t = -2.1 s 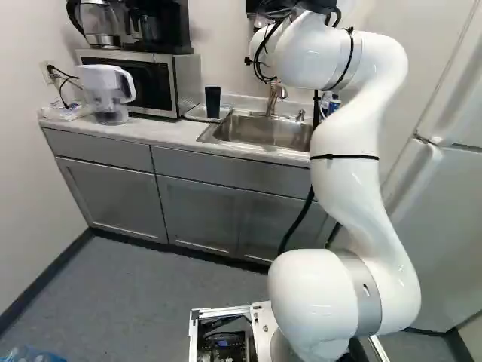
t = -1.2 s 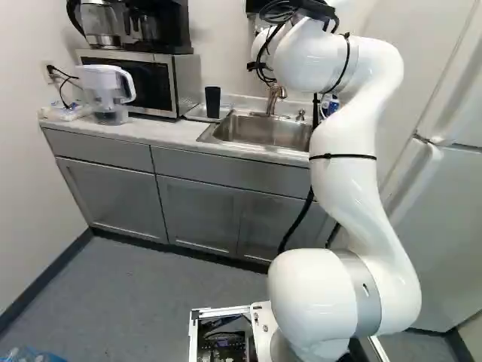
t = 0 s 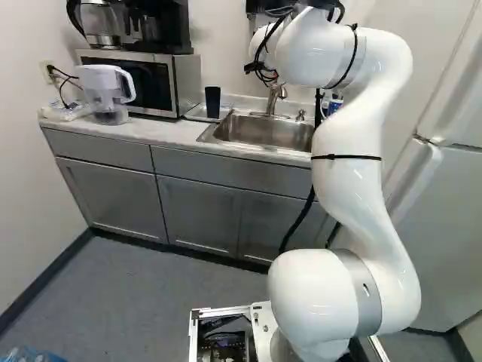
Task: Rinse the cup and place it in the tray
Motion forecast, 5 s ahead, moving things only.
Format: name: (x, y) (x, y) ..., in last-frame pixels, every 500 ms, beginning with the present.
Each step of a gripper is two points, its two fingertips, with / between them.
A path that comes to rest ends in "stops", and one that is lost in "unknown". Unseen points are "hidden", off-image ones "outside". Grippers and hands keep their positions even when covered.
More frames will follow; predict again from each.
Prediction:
robot gripper: (246, 72)/(274, 75) (247, 75)/(276, 77) (255, 76)/(285, 79) (262, 87)/(293, 90) (266, 103)/(298, 107) (266, 103)/(297, 107) (265, 86)/(297, 89) (265, 69)/(296, 72) (263, 57)/(292, 60) (255, 57)/(282, 60) (249, 61)/(276, 64)

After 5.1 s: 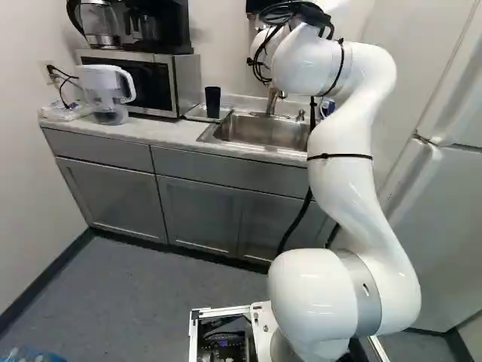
robot gripper: (249, 62)/(275, 65) (247, 68)/(273, 70) (249, 69)/(276, 72) (256, 71)/(285, 74) (263, 80)/(294, 83) (270, 95)/(302, 98) (278, 108)/(310, 110) stops

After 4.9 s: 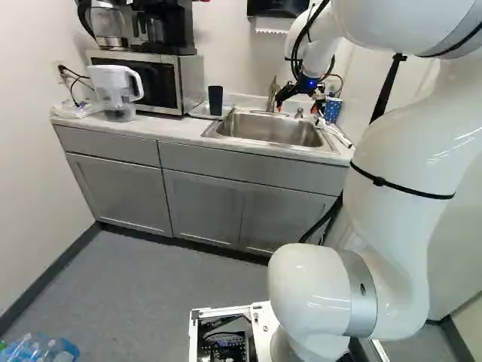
robot gripper: (279, 111)/(312, 113) (279, 111)/(311, 114) (279, 111)/(311, 115) (279, 111)/(311, 115) (279, 111)/(311, 115) (278, 113)/(310, 115) (276, 114)/(309, 117) (271, 119)/(305, 122) (264, 127)/(300, 131) (257, 138)/(294, 142) (252, 148)/(290, 152)

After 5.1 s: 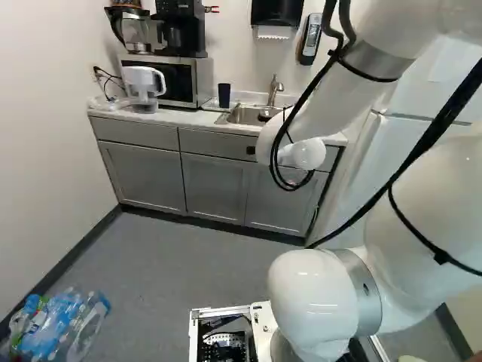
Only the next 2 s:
robot gripper: (252, 149)/(289, 154) (249, 157)/(288, 161) (248, 162)/(287, 167) stops

